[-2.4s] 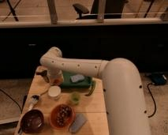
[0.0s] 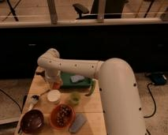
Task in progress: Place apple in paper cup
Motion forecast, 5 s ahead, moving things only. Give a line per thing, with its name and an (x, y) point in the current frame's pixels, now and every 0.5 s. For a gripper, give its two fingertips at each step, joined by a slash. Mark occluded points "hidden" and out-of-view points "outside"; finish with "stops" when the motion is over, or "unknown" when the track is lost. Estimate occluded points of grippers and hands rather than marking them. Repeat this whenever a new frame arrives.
red apple: (56, 85) (55, 86) (54, 85) (52, 88) (51, 89) (51, 91) (51, 91) (51, 92) (51, 93) (52, 95) (53, 97)
robot gripper: (51, 88)/(61, 85) (51, 89)/(60, 86) (50, 88)/(59, 85) (47, 91)/(58, 88) (45, 92)/(57, 89) (45, 94)/(57, 91) (45, 95)/(57, 92) (45, 95)/(58, 92) (44, 96)/(59, 92) (43, 95)/(60, 91) (42, 95)/(62, 90)

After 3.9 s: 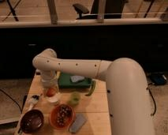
red apple: (51, 92) (52, 94) (53, 96) (54, 98) stops
robot gripper: (45, 96)/(58, 93) (43, 95)/(60, 91) (42, 95)/(61, 90) (41, 95)/(62, 89) stops

